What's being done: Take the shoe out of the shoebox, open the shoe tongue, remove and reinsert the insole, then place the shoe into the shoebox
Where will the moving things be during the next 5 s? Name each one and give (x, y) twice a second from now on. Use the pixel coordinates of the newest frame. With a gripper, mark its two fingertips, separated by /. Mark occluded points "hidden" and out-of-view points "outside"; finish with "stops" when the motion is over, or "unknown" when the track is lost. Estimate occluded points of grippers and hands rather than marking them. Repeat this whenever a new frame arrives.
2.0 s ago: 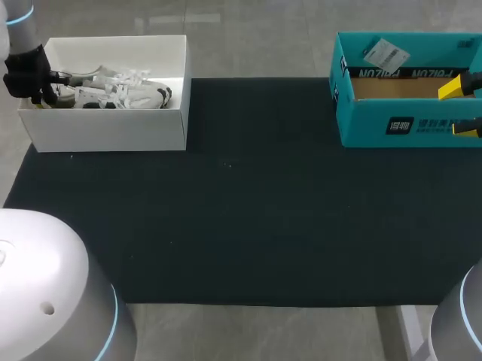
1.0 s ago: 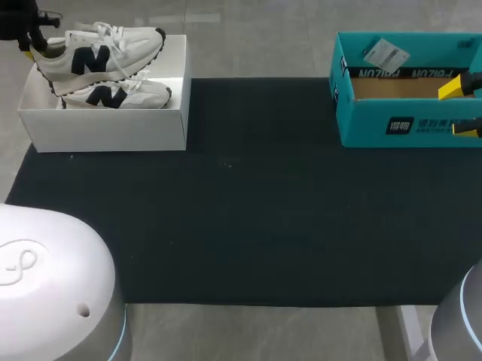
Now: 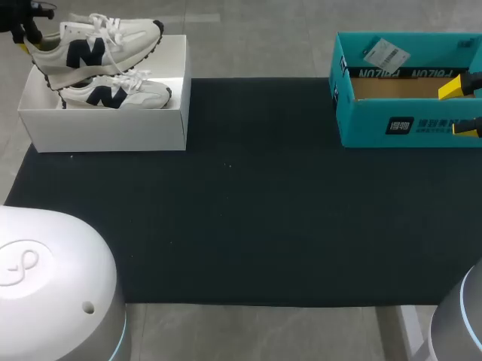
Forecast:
white sneaker with black logo: (93, 50) (122, 56) (150, 74) (186, 98) (214, 112) (222, 119) (225, 125) (262, 128) (284, 135) (279, 155) (283, 188)
robot's left gripper: (36, 53)/(32, 53) (55, 44)/(51, 44) (81, 62)/(77, 62) (118, 88)/(114, 87) (146, 98)/(142, 97) (149, 97)/(146, 96) (152, 108)/(148, 107) (196, 111)/(193, 111) (212, 120)/(208, 119) (210, 145)/(206, 145) (218, 178)/(215, 178)

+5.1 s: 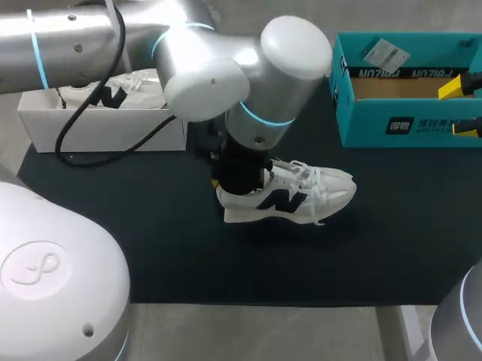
white sneaker with black logo: (284, 194) (289, 200) (294, 206) (296, 211) stops
robot's left gripper: (220, 183)/(217, 183) (229, 202)/(225, 202) (232, 205)/(229, 204) (234, 202)/(231, 202) (239, 204)/(236, 204) (264, 193)/(231, 192) (261, 177)/(220, 187) (258, 164)/(220, 183) (259, 147)/(232, 177) (253, 144)/(239, 176) (227, 167)/(217, 197)

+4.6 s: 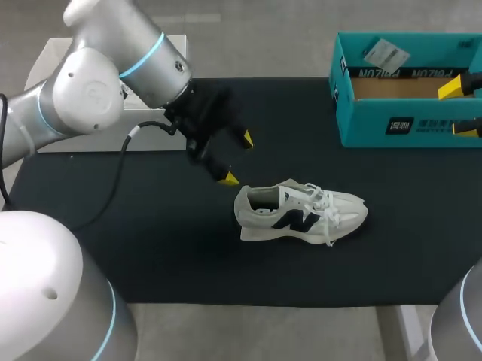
robot's left gripper: (249, 149)/(237, 181) (223, 173)/(215, 203) (220, 191)/(217, 220) (226, 198)/(226, 227) (240, 201)/(241, 230) (247, 202)/(247, 230) (255, 204)/(254, 232) (259, 207)/(257, 233) stops
robot's right gripper: (438, 98)/(451, 129) (438, 98)/(451, 129) (438, 98)/(451, 129) (438, 98)/(451, 129) (438, 98)/(451, 129) (438, 98)/(451, 129) (438, 98)/(451, 129) (438, 98)/(451, 129) (438, 98)/(451, 129) (438, 98)/(451, 129) (416, 109)/(435, 139)

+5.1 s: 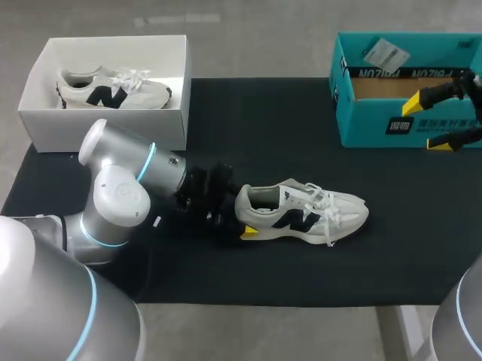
robot's right gripper: (403, 114)/(426, 143) (356, 144)/(390, 168) (318, 159)/(358, 173) (298, 174)/(340, 183) (289, 182)/(330, 188) (281, 185)/(321, 188) (273, 200)/(312, 200) (276, 202)/(303, 198) (277, 201)/(294, 199) stops

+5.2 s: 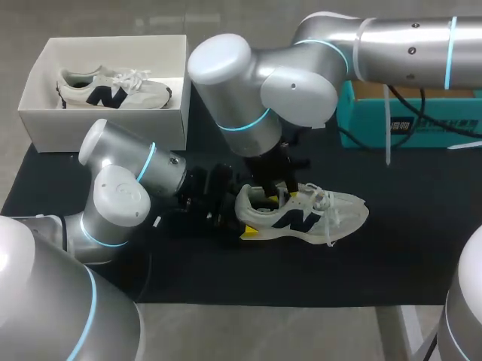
robot's right gripper: (280, 201)/(292, 199) (287, 197)/(288, 197) (312, 184)/(313, 184) (339, 189)/(340, 189) (356, 204)/(357, 205) (351, 203)/(372, 205) (321, 183)/(363, 188) (288, 176)/(331, 168) (286, 191)/(320, 169) (286, 193)/(312, 166) (273, 188)/(289, 161)

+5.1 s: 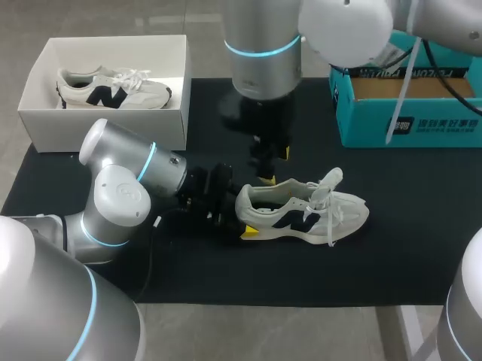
robot's right gripper: (272, 185)/(283, 162) (269, 173)/(269, 172) (268, 174)/(268, 174) (278, 187)/(278, 187) (281, 184)/(281, 184) (279, 186)/(280, 186) (279, 186)/(279, 186) (284, 193)/(284, 193) (295, 198)/(295, 198) (297, 208)/(297, 207) (296, 210)/(297, 204)

